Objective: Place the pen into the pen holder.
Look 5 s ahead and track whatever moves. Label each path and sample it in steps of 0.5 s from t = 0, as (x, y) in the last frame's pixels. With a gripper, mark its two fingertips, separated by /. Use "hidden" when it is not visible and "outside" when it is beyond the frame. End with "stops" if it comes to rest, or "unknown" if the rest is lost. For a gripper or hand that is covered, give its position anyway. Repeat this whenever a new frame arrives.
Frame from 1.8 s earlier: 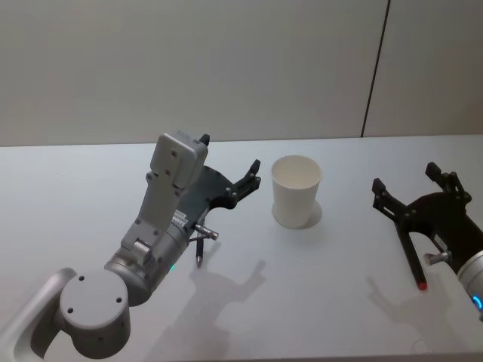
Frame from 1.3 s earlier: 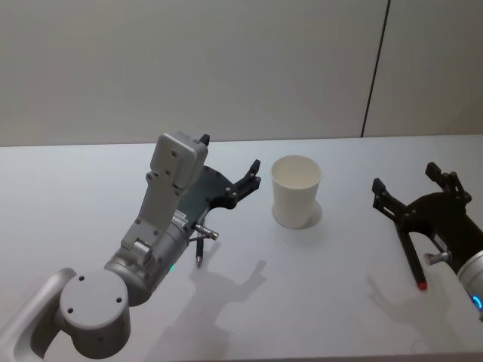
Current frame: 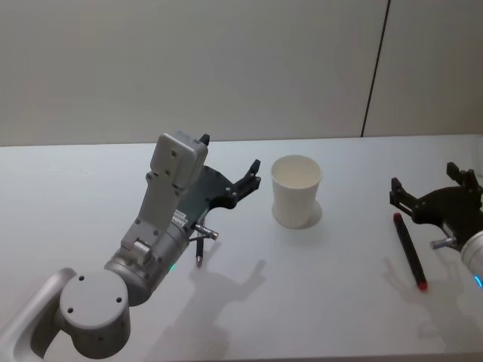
robot's right gripper: (395, 184)/(447, 169) (412, 192)/(463, 177) (424, 204)/(474, 187) (417, 213)/(465, 196) (408, 223)/(454, 207) (400, 221)/(445, 210) (395, 223)/(438, 215) (385, 228)/(427, 220) (379, 228)/(419, 221) (388, 228)/(408, 224) (394, 224)/(402, 223)

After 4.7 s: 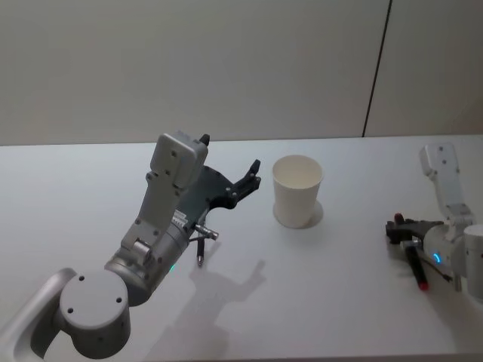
black marker with red ends: (411, 251) (411, 247) (410, 222) (403, 192) (383, 162) (352, 133) (327, 121) (314, 121) (309, 124) (304, 128) (300, 138)
robot's right gripper: (391, 228)/(406, 225) (393, 220)/(401, 219) (393, 192)/(401, 191) (387, 159)/(395, 157) (366, 129)/(375, 126) (334, 98)/(342, 95) (310, 87)/(319, 83) (297, 88)/(306, 85) (290, 92)/(299, 88) (287, 96)/(296, 92) (285, 97)/(294, 93)

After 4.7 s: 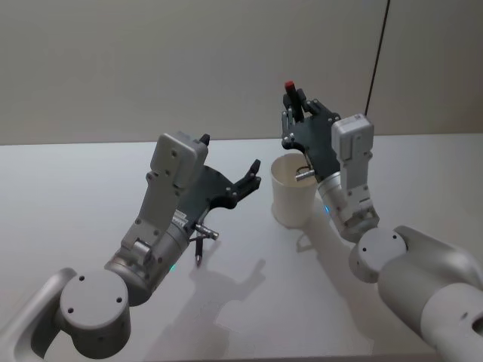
black marker with red ends: (302, 129) (299, 145) (295, 160) (292, 176) stops
robot's left gripper: (205, 140)/(253, 165) (205, 140)/(253, 165) (205, 140)/(253, 165) (205, 140)/(253, 165) (205, 140)/(253, 165) (205, 140)/(253, 165) (205, 140)/(253, 165) (205, 140)/(253, 165) (205, 140)/(253, 165) (204, 143)/(252, 167) (196, 159)/(243, 182)
robot's right gripper: (286, 97)/(295, 93) (280, 98)/(296, 91) (271, 101)/(308, 86) (272, 101)/(318, 82) (286, 97)/(330, 80) (318, 100)/(363, 86) (352, 116)/(399, 100) (384, 143)/(433, 126) (407, 163)/(457, 145) (414, 172)/(464, 153) (416, 175)/(466, 156)

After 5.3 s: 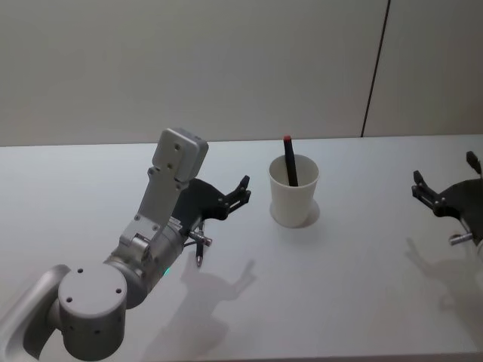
robot's left gripper: (196, 158)/(243, 181) (198, 167)/(244, 188) (196, 178)/(242, 195) (185, 191)/(229, 208) (177, 205)/(221, 220) (178, 212)/(221, 225) (181, 221)/(222, 233) (181, 229)/(221, 242) (176, 233)/(216, 246) (178, 233)/(210, 244) (187, 239)/(200, 243)

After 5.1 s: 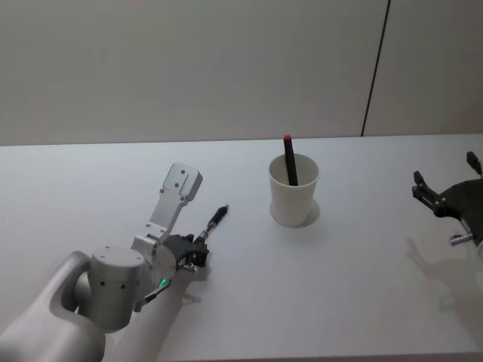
black and silver pen: (206, 232) (205, 231) (197, 222) (197, 199) (203, 176) (235, 156) (272, 151) (302, 158) (331, 165) (341, 170) (345, 173)
robot's left gripper: (189, 240)/(199, 244) (192, 242)/(198, 244) (184, 233)/(190, 235) (174, 215)/(180, 217) (186, 189)/(193, 192) (216, 168)/(222, 172) (254, 162)/(259, 168) (286, 166)/(290, 172) (307, 176)/(311, 182) (317, 182)/(321, 189) (320, 184)/(324, 191)

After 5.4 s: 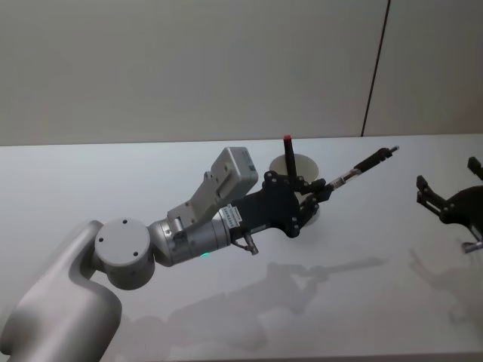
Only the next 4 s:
robot's right gripper: (419, 181)/(469, 162) (415, 194)/(460, 177) (402, 202)/(438, 189) (386, 199)/(415, 190) (373, 187)/(397, 182) (368, 175)/(387, 172) (363, 167)/(379, 166) (358, 164)/(373, 164) (357, 162)/(369, 163)

